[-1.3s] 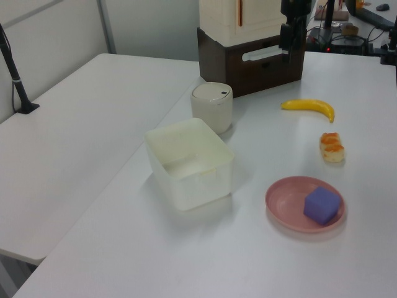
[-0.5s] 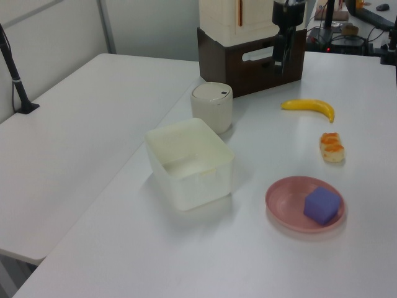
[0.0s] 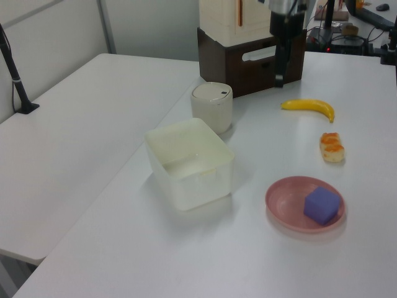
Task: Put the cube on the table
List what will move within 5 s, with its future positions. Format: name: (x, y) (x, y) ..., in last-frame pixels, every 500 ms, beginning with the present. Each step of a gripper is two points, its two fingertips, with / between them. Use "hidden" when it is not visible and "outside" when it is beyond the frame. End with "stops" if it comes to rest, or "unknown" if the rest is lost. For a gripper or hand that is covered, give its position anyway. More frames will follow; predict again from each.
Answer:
purple cube: (323, 206) (323, 206) (323, 206) (323, 206) (319, 204) (318, 194) (296, 158) (276, 132) (271, 133) (269, 136) (269, 136)
gripper: (281, 73)/(278, 88) (295, 111)/(301, 131) (323, 159)/(348, 177) (321, 177)/(347, 195) (311, 190)/(334, 206) (317, 186)/(332, 197) (300, 147)/(308, 158) (280, 124)/(279, 134) (278, 114)/(275, 129) (275, 82)/(267, 96) (293, 49)/(282, 62)

